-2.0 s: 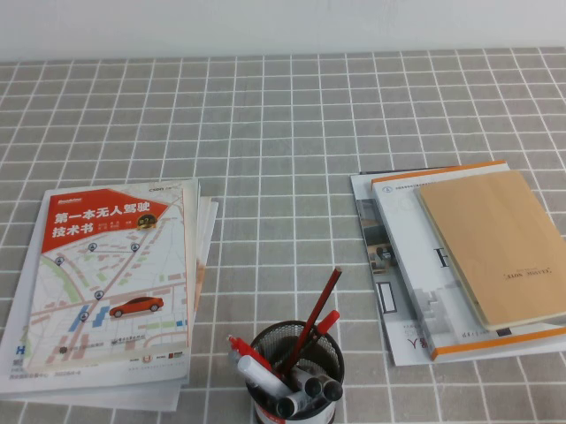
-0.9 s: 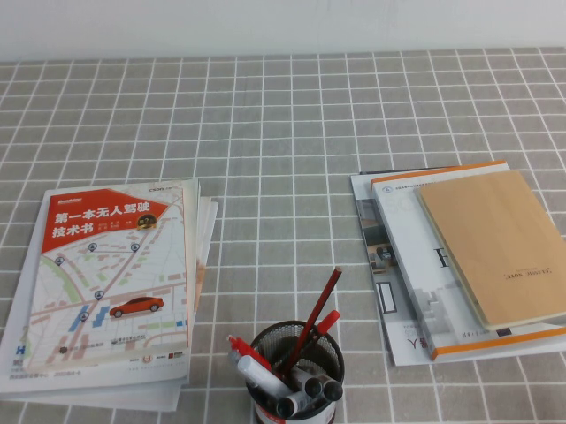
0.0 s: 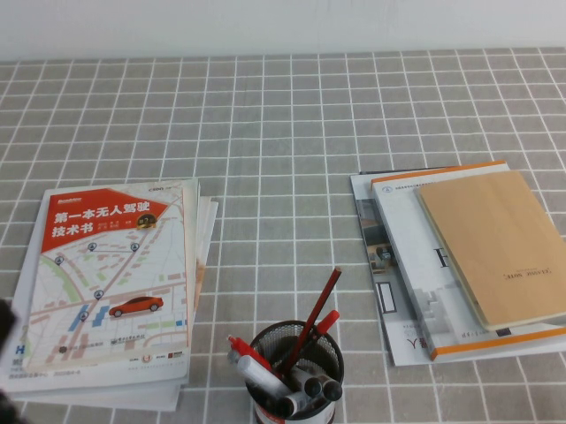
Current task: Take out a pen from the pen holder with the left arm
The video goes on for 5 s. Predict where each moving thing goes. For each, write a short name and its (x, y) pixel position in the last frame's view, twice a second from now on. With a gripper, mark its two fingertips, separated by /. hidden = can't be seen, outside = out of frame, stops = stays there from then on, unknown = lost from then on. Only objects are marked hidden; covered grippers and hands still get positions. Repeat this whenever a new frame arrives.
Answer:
white pen: (275, 388) (275, 388) (275, 388) (275, 388) (275, 390) (275, 394) (277, 391) (285, 382) (295, 316) (281, 196) (226, 149)
black robot gripper: outside (170, 344)/(171, 358) (171, 306)/(202, 341) (189, 299)/(213, 354) (231, 301)/(251, 364) (242, 322)/(257, 383) (252, 336)/(261, 378) (267, 333)/(271, 354) (275, 243)/(282, 263) (249, 112)/(255, 130) (211, 60)/(206, 78)

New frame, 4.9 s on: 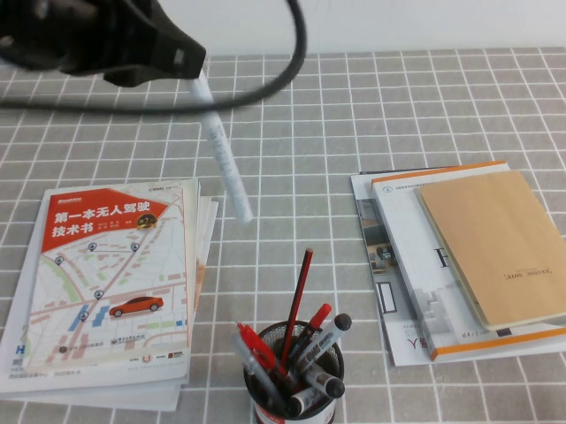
white pen: (221, 147) (241, 164) (232, 196) (219, 234) (228, 235) stops
black robot gripper: (203, 53)/(199, 72) (233, 89)/(225, 102) (233, 130)/(225, 142) (234, 168)/(225, 178) (250, 184)/(218, 192) (257, 72)/(223, 92) (250, 65)/(240, 87) (134, 128)/(150, 176) (48, 254)/(70, 362) outside outside

